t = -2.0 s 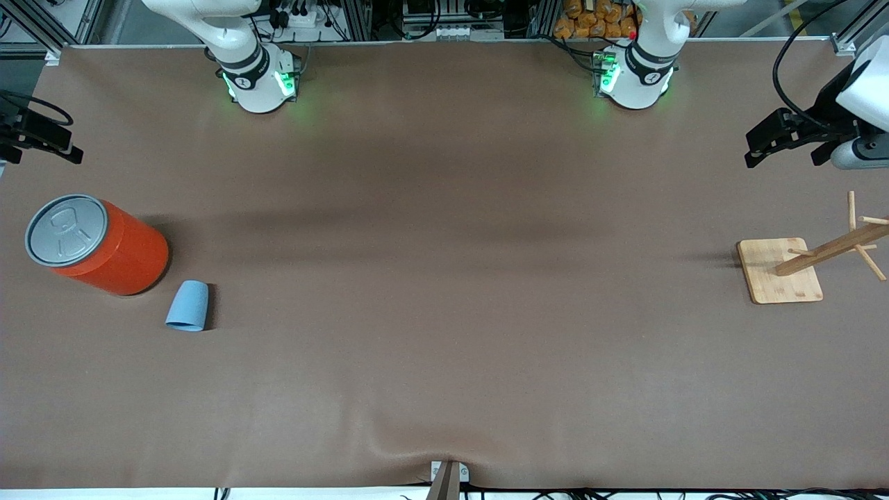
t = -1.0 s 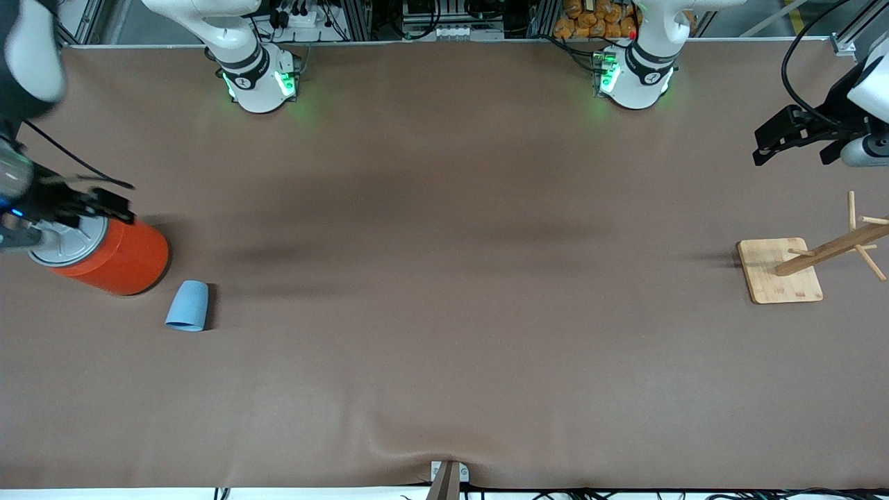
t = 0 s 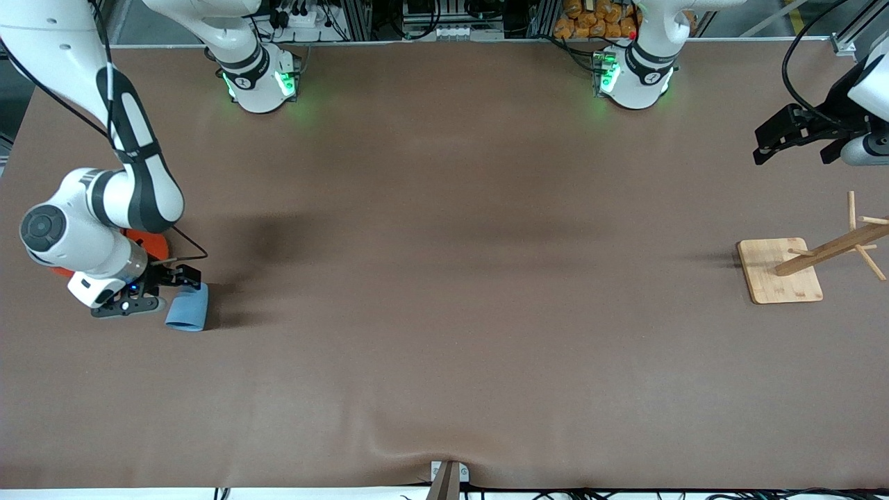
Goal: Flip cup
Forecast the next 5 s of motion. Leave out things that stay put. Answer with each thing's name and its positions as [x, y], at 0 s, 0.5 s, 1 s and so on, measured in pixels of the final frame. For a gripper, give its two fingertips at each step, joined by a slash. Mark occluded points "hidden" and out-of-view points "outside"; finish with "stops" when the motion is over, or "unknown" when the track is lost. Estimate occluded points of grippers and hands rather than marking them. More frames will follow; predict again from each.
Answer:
light blue cup: [189, 306] [188, 305] [183, 304] [203, 297] [292, 275] [381, 254] [446, 242] [446, 256] [445, 261] [446, 256] [447, 251]
robot's left gripper: [757, 161]/[819, 159] [758, 160]/[819, 159] [759, 160]/[820, 158] [759, 160]/[821, 158] [763, 158]/[825, 157] [742, 164]/[802, 164] [643, 212]/[690, 219] [575, 246]/[611, 252] [522, 271]/[550, 270] [481, 279]/[501, 279] [464, 271]/[481, 274]
robot's right gripper: [156, 292]/[195, 286] [169, 308]/[206, 303] [176, 316]/[206, 311] [179, 309]/[212, 293] [326, 291]/[343, 260] [437, 252]/[439, 223] [448, 257]/[449, 228] [435, 248]/[442, 212] [254, 276]/[294, 245] [77, 224]/[130, 208] [58, 178]/[110, 174]

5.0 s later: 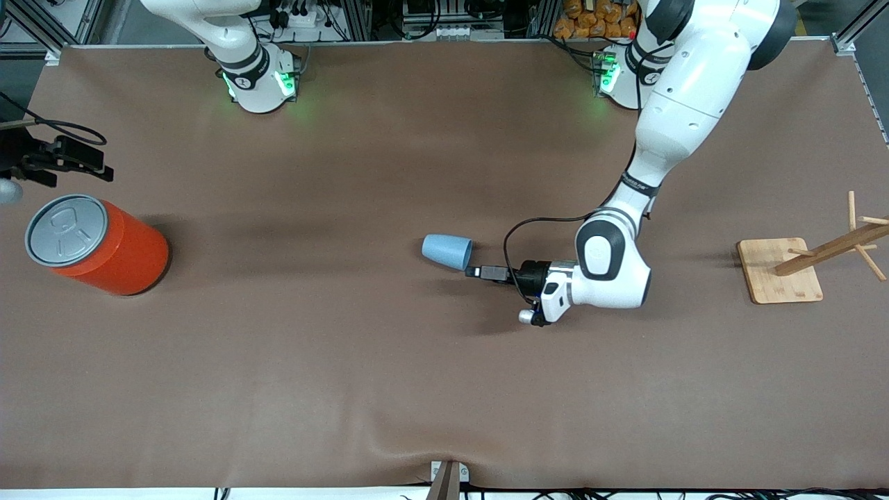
light blue cup: [447, 251] [447, 250] [446, 250] [451, 251] [485, 258] hidden hidden hidden hidden [670, 281] [670, 281]
robot's left gripper: [466, 272]/[483, 275] [450, 256]/[466, 260] [439, 243]/[449, 246] [444, 247]/[445, 248] [474, 253]/[476, 254] [499, 263]/[502, 263] [584, 277]/[586, 277] [644, 291]/[646, 290] [651, 289]/[653, 288] [651, 299]/[680, 293] [707, 261]/[759, 252]
robot's right gripper: [58, 181]/[110, 176] [59, 164]/[114, 166] [44, 157]/[101, 160] [24, 152]/[84, 149] [28, 163]/[87, 160] stops

